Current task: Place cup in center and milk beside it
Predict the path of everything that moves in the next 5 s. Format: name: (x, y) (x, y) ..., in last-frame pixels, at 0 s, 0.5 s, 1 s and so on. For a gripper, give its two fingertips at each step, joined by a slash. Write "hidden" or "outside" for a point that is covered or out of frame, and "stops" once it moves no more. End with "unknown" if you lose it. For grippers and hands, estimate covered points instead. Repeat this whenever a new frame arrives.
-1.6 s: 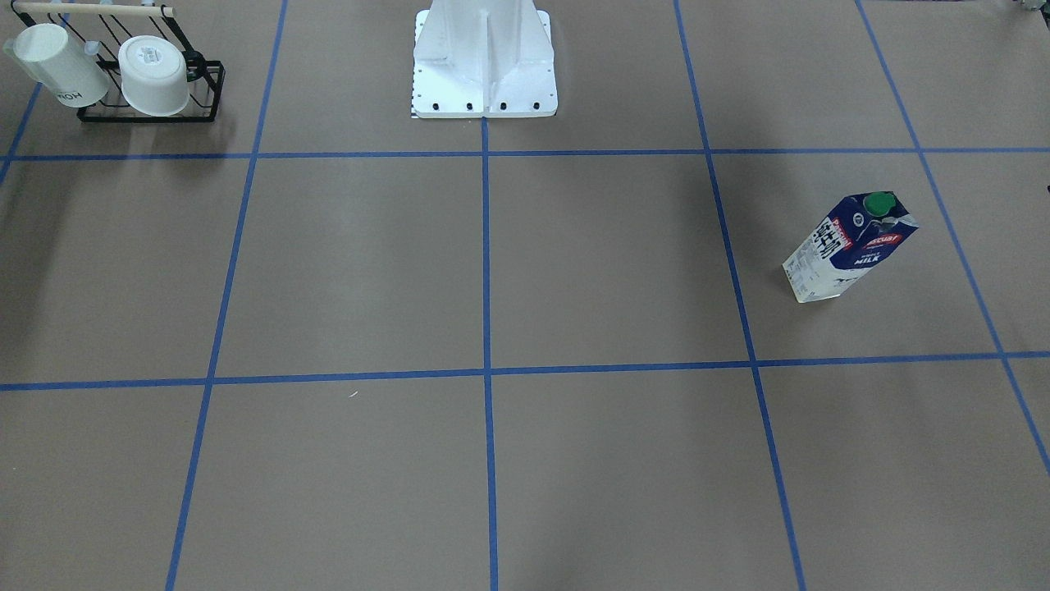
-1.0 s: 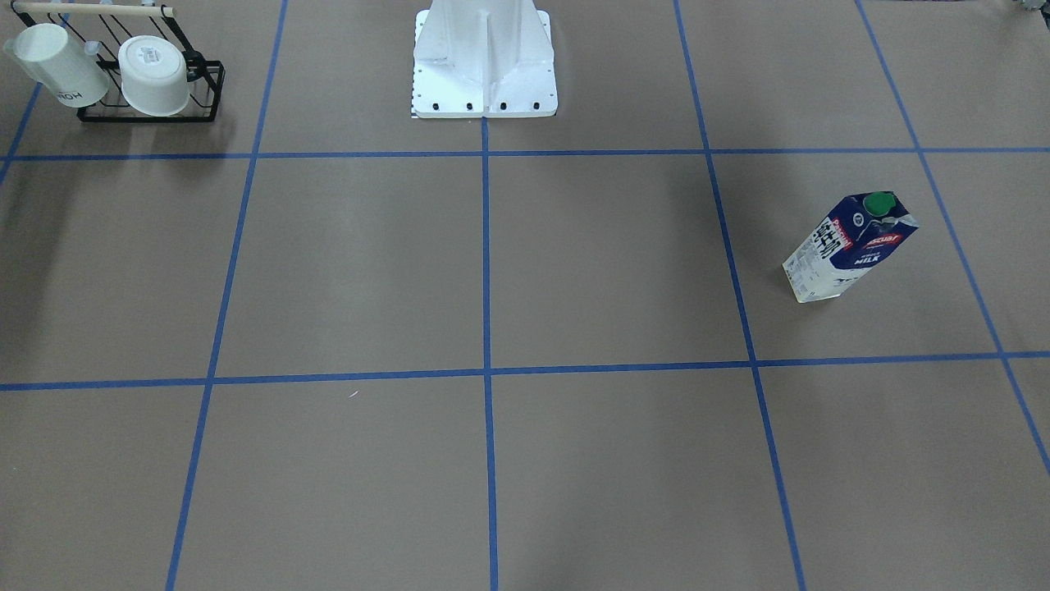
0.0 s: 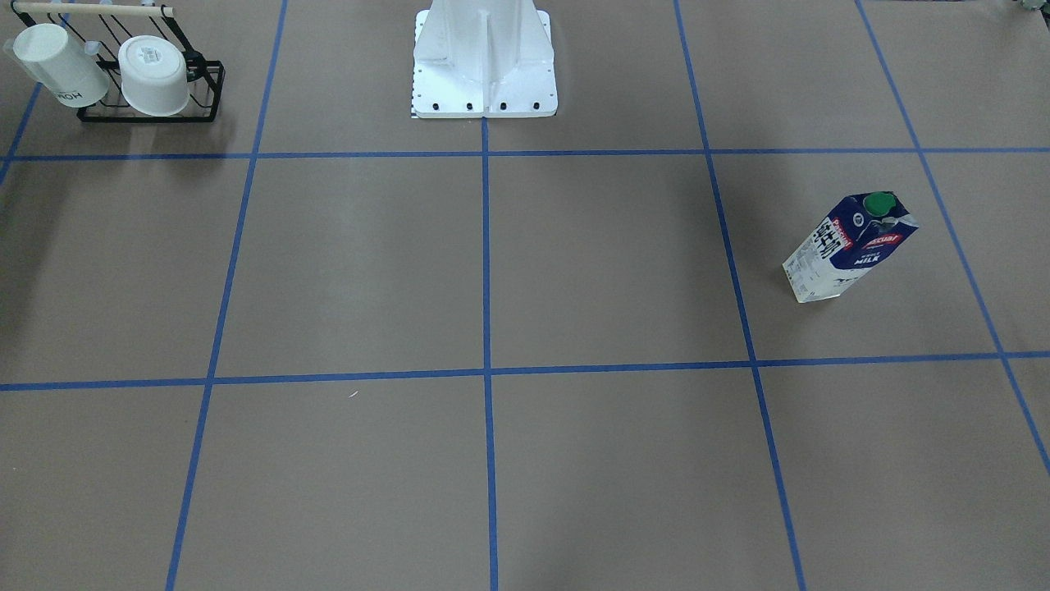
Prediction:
white mug with dark lettering: hidden hidden hidden hidden hidden hidden hidden (159, 315) (288, 289) (394, 269) (422, 268)
robot's right gripper: outside outside outside outside outside outside outside (138, 301)/(135, 300) (297, 276)/(294, 274) (378, 239)/(376, 237) (424, 233)/(422, 232)

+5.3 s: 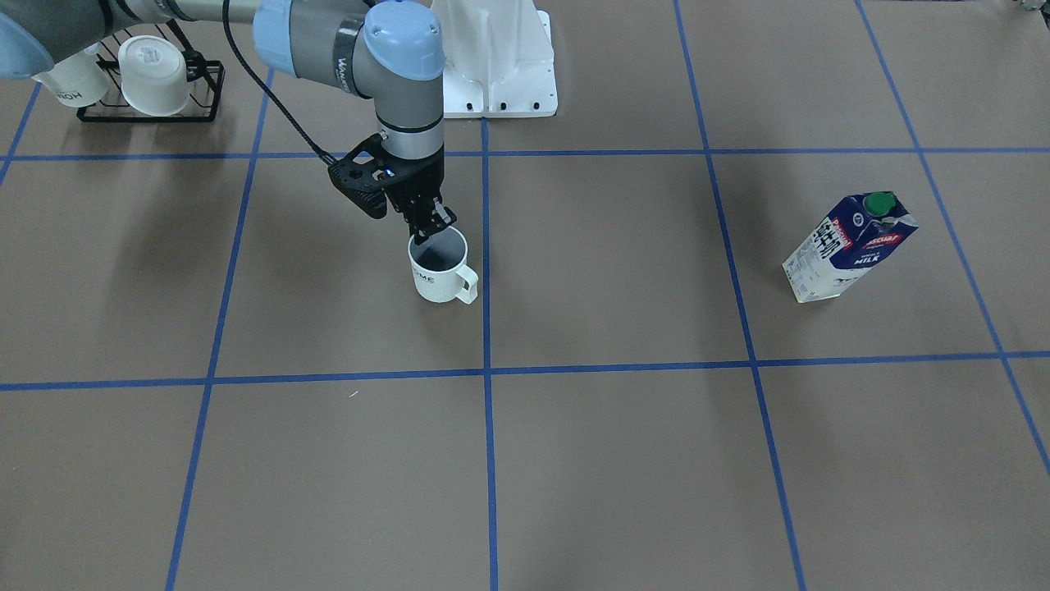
robot's left gripper: outside outside outside (1005, 217)/(957, 218) (940, 211)/(890, 215) (915, 215)/(862, 219) (903, 205)/(850, 205) (902, 206)/(850, 207) (906, 217)/(853, 219) (892, 224)/(856, 224) (892, 224)/(863, 224)
robot's right gripper: (421, 242)/(419, 240) (428, 233)/(400, 216) (338, 229)/(273, 208) (85, 273)/outside outside outside stops

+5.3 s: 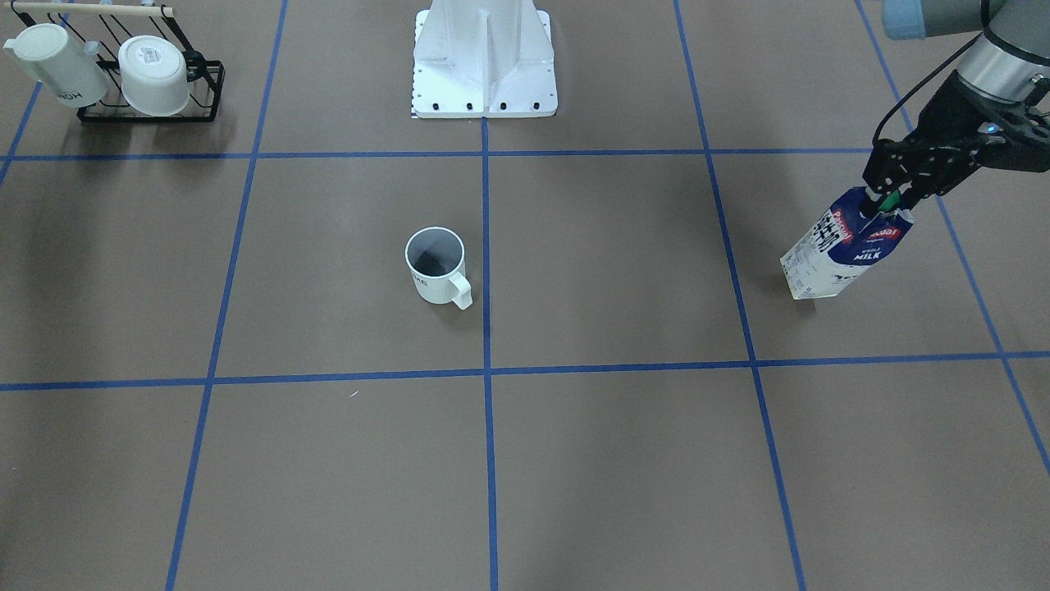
blue and white milk carton: (845, 243) (798, 246) (746, 249) (641, 237) (564, 227) (524, 221) (517, 230) stops
robot's left gripper: (894, 216)/(865, 215) (881, 219)/(851, 217) (790, 223)/(757, 221) (658, 209)/(624, 209) (583, 199)/(549, 198) (544, 199)/(510, 198) (537, 209)/(503, 208) (548, 210)/(495, 207) (606, 203)/(533, 198) (775, 231)/(693, 224) (926, 249)/(837, 236)

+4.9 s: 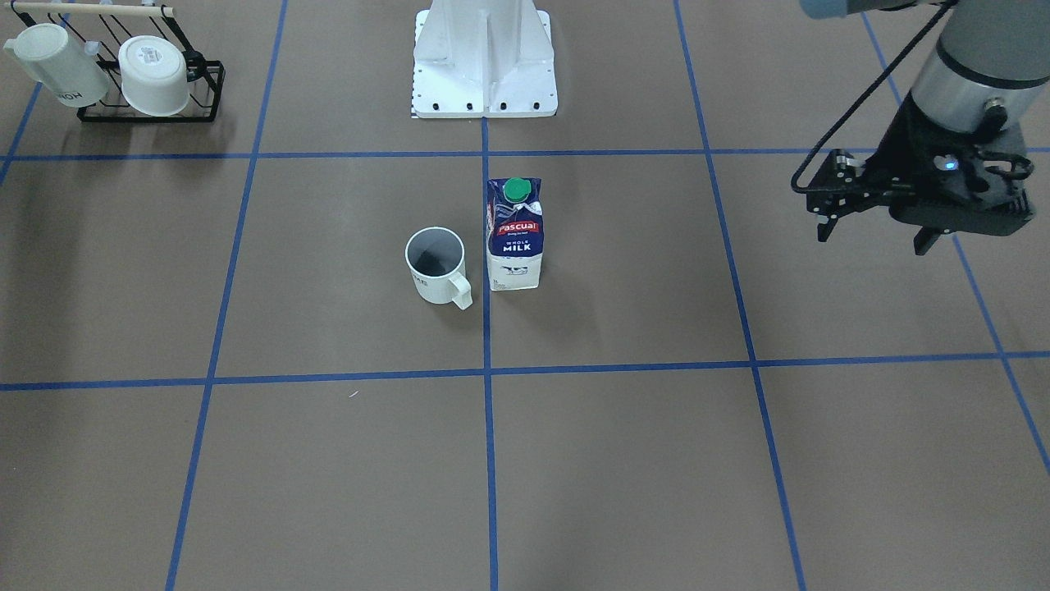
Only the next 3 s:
robot's left gripper: (911, 249)/(822, 236) outside/(968, 237) outside outside outside stops

